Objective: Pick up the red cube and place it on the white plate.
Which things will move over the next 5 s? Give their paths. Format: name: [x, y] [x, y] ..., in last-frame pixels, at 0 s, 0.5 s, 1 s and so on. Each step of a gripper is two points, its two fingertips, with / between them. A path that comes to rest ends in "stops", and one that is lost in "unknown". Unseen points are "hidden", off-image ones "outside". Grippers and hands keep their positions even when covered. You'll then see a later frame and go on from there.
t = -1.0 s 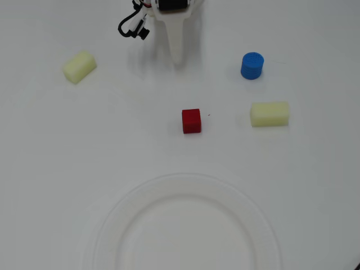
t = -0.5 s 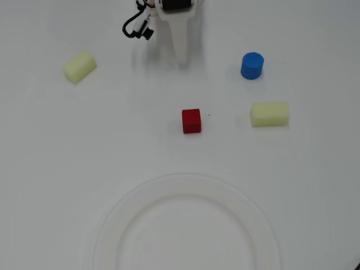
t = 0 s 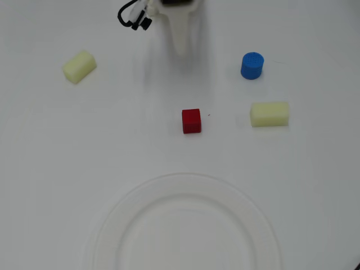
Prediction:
red cube: [191, 121] [191, 121] [190, 119] [189, 116] [187, 113] [186, 88] [185, 149] [186, 214] [178, 256] stops
white robot gripper: [181, 55]/[182, 53] [195, 89]/[194, 83] [195, 107]/[196, 98] [189, 118]/[192, 105] [183, 128]/[188, 113] [181, 103]/[186, 89] [181, 165]/[185, 150] [181, 230]/[186, 210] [182, 214]/[183, 201] [169, 139]/[170, 132] [162, 66]/[163, 63]

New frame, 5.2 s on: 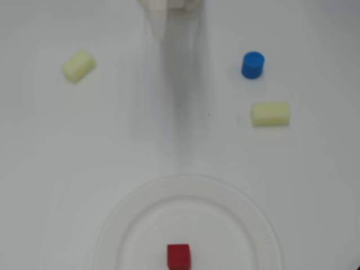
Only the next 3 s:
white robot gripper: [159, 42]/[161, 39] [165, 71]/[166, 67] [172, 68]/[172, 65] [179, 64]/[179, 62] [183, 63]/[183, 60] stops

